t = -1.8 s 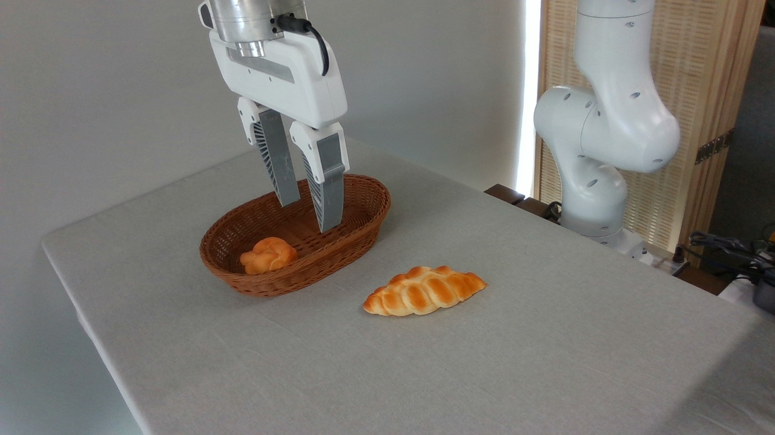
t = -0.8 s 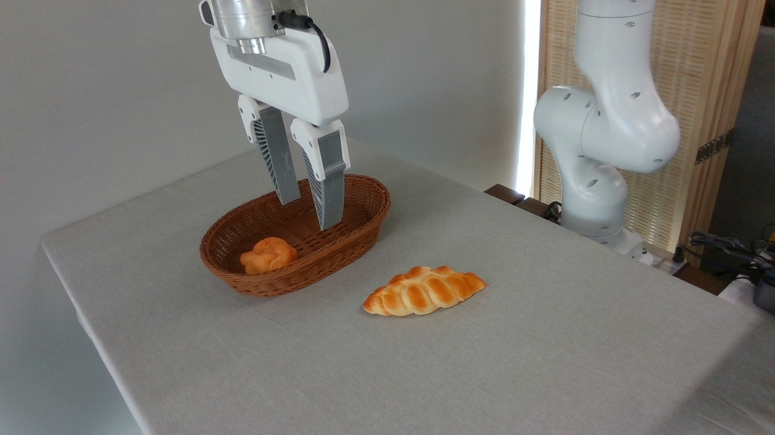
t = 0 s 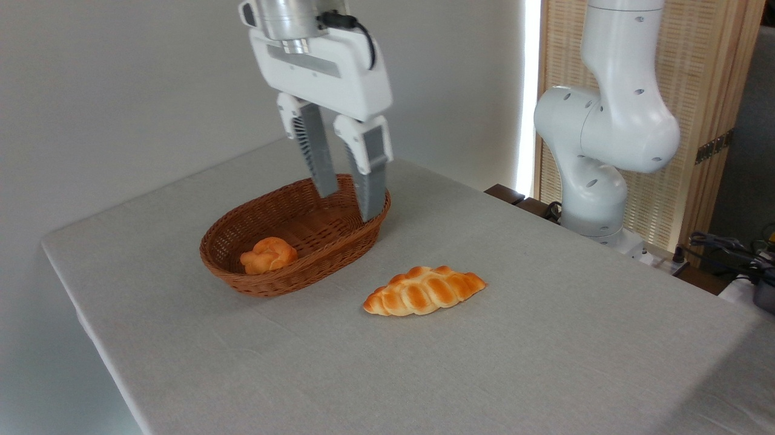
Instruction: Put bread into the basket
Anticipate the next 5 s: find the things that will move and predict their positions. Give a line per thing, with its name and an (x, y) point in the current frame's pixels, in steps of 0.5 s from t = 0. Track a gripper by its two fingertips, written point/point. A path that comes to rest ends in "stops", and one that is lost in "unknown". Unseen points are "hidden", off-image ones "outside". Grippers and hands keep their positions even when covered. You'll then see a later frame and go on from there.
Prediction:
robot gripper: (329, 195)/(372, 219) (369, 207)/(410, 233) (395, 212)/(429, 242) (403, 221)/(430, 254) (408, 242)/(432, 277) (411, 261)/(434, 295) (413, 268)/(436, 302) (414, 274)/(437, 307) (413, 279)/(436, 310) (415, 281)/(436, 309) (417, 284)/(432, 303)

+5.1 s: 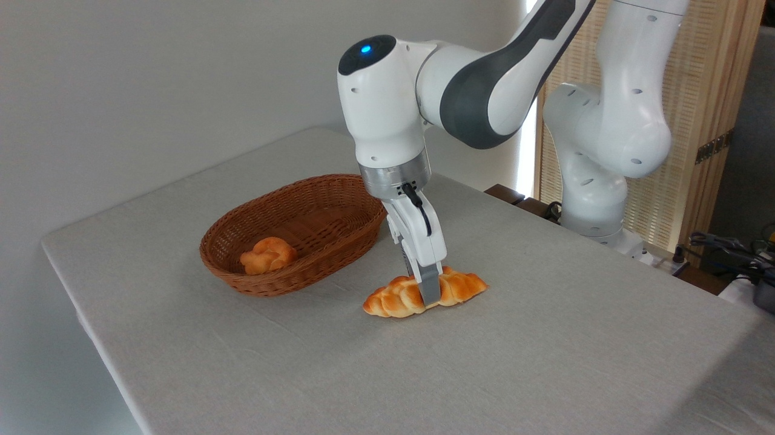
long braided bread: (424, 292) (409, 243) (353, 206) (323, 186) (316, 188) (314, 190) (316, 192) (318, 207) (321, 224) (323, 234) (323, 236)
robot gripper: (418, 285)/(431, 302) (409, 233)/(419, 250) (350, 199)/(362, 212) (318, 180)/(332, 192) (310, 182)/(324, 193) (308, 184)/(322, 196) (309, 186)/(324, 198) (304, 184)/(323, 200) (295, 179)/(318, 200) (286, 174)/(312, 198) (288, 175)/(317, 205)

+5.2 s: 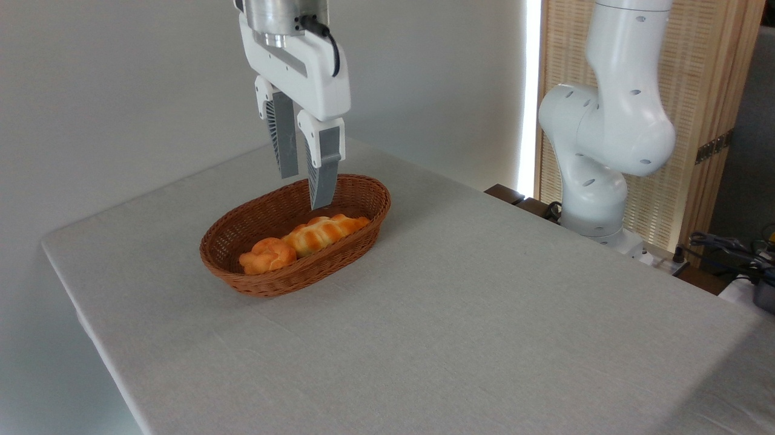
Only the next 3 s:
robot gripper: (289, 176)/(320, 208) (295, 177)/(331, 209) (309, 178)/(349, 211) (319, 184)/(359, 216) (314, 188)/(354, 217) (308, 191)/(348, 219) (305, 193)/(345, 220)

